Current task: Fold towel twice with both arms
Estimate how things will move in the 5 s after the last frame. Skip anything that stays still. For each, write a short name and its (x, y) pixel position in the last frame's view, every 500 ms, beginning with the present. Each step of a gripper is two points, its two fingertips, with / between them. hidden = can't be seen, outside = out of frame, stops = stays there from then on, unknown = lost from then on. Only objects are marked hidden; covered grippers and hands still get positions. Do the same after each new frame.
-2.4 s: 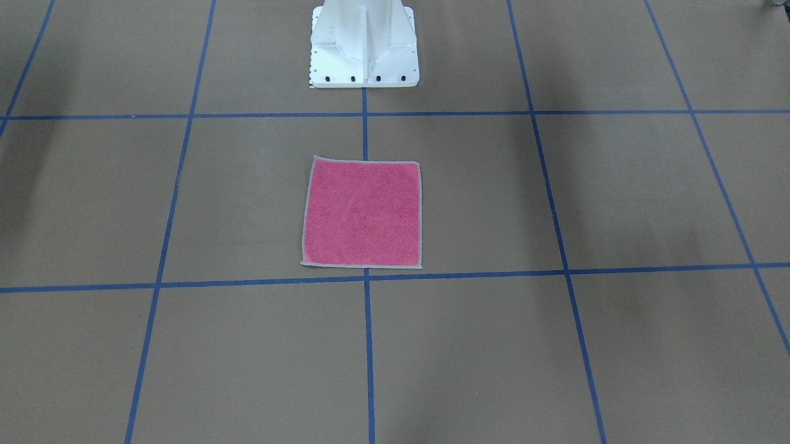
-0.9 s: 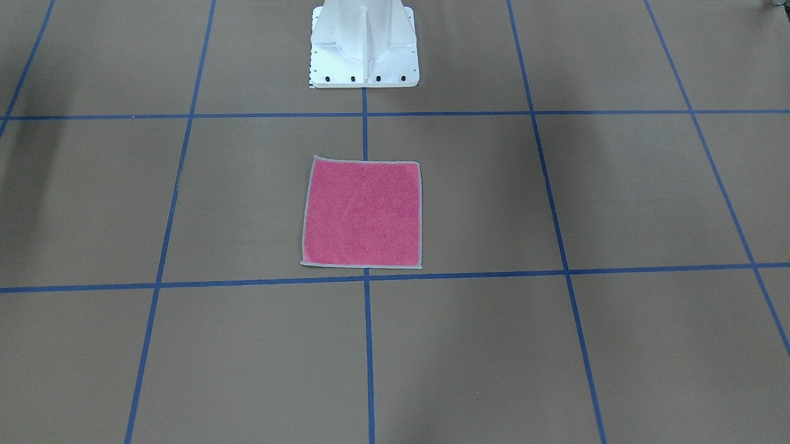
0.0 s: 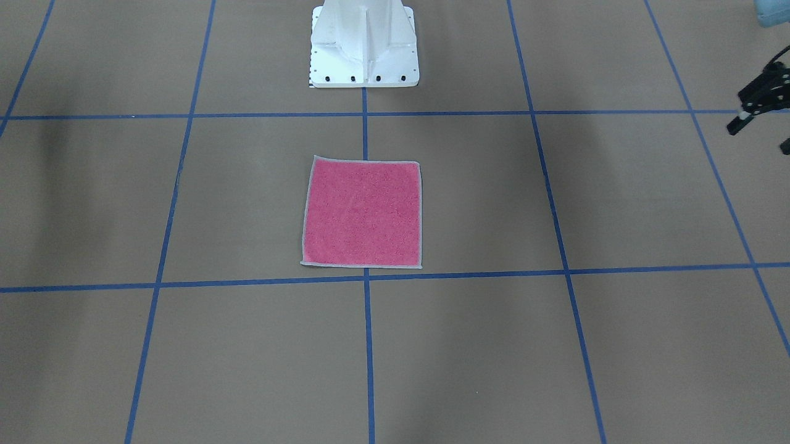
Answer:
robot's left gripper: (720, 152)/(678, 137) (624, 156)/(589, 148) (545, 161)/(512, 158) (484, 153)/(454, 154) (452, 152)/(422, 154) (448, 152)/(418, 154) (449, 153)/(419, 154) (450, 153)/(419, 154) (451, 153)/(420, 154) (448, 156)/(418, 158) (437, 162)/(409, 164)
robot's right gripper: outside (108, 161)/(70, 158) (194, 164)/(165, 156) (265, 170)/(242, 157) (311, 168)/(294, 156) (321, 159)/(307, 150) (320, 159)/(311, 154) (318, 160)/(311, 155) (318, 159)/(315, 157) stops

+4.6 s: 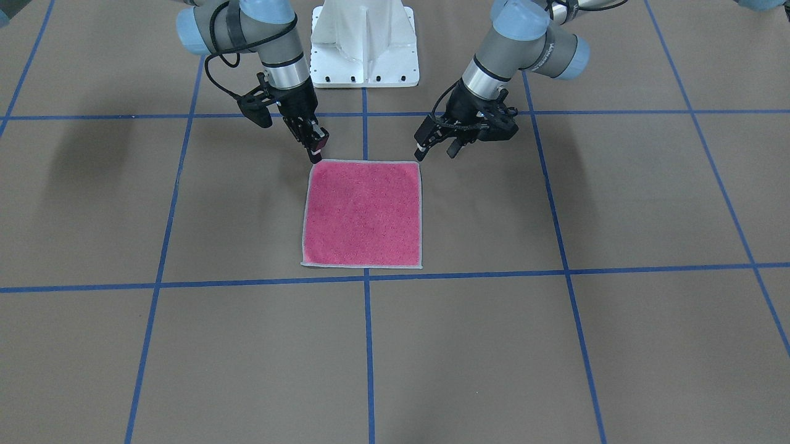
robot's left gripper: (447, 157)/(417, 159) (435, 163)/(407, 165) (426, 170)/(397, 173) (422, 173)/(393, 176) (418, 177)/(389, 180) (417, 180)/(388, 182) (415, 178)/(386, 180) (416, 175)/(385, 176) (414, 169)/(383, 170) (415, 171)/(383, 171) (420, 178)/(388, 178)

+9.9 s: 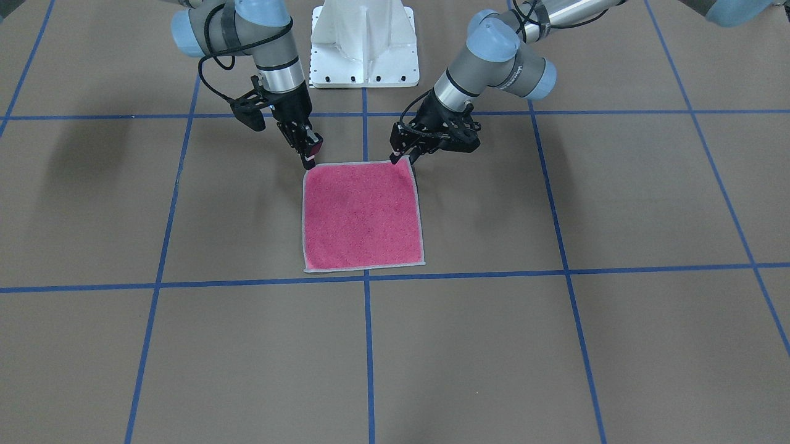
robot's left gripper: (407, 164)/(390, 162) (404, 161)/(392, 160) (401, 159)/(394, 159) (400, 159)/(394, 159) (400, 160)/(394, 160) (399, 161)/(397, 161) (394, 153)/(393, 153) (387, 138)/(387, 138) (393, 148)/(392, 148) (400, 174)/(399, 174) (405, 190)/(404, 190)
robot's right gripper: (309, 167)/(309, 167) (309, 167)/(309, 167) (309, 167)/(309, 167) (309, 168)/(309, 168) (308, 169)/(308, 169) (308, 169)/(308, 169) (307, 167)/(307, 167) (307, 150)/(307, 150) (307, 158)/(307, 158) (308, 177)/(308, 177) (301, 200)/(301, 200)

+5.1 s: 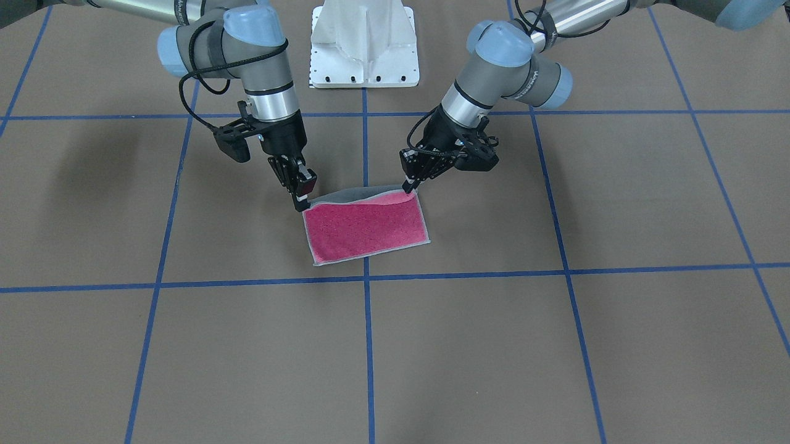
robot's left gripper: (406, 192)/(405, 192) (406, 200)/(406, 200) (408, 206)/(407, 206) (411, 211)/(410, 211) (411, 214)/(411, 214) (412, 217)/(412, 217) (413, 217)/(412, 217) (430, 216)/(402, 218) (432, 210)/(399, 212) (429, 205)/(401, 214) (418, 196)/(392, 206)
robot's right gripper: (302, 207)/(302, 207) (299, 221)/(299, 221) (305, 230)/(305, 230) (309, 236)/(309, 236) (311, 238)/(311, 238) (312, 242)/(312, 242) (315, 251)/(315, 251) (321, 259)/(305, 250) (298, 268)/(260, 254) (221, 283)/(172, 276) (89, 293)/(26, 298)

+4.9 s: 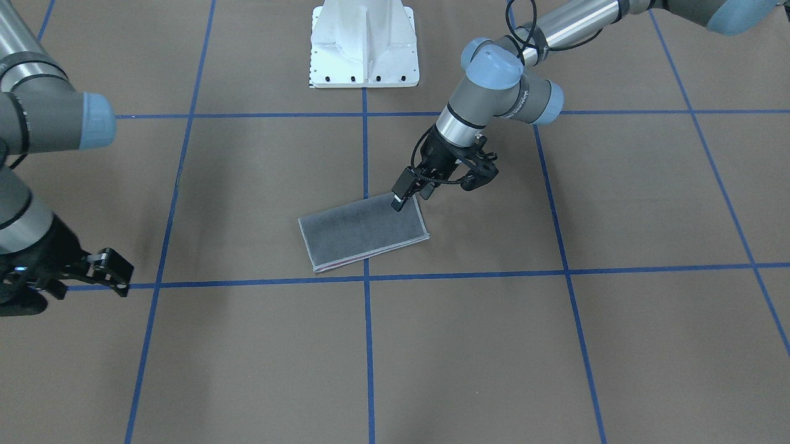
pink and grey towel: (364, 231) (364, 231) (364, 231) (364, 231) (364, 231) (364, 231) (366, 230) (373, 227) (380, 224) (389, 226) (397, 229)
robot's left gripper: (421, 200)/(396, 210) (411, 189)/(386, 198) (409, 189)/(388, 199) (410, 192)/(394, 203) (409, 192)/(398, 203) (410, 193)/(403, 203) (409, 195)/(405, 201) (407, 197)/(407, 198) (423, 198)/(423, 198) (442, 207)/(442, 207) (449, 211)/(449, 211)
robot's right gripper: (129, 291)/(70, 294) (10, 291)/outside outside outside outside outside outside outside outside outside outside

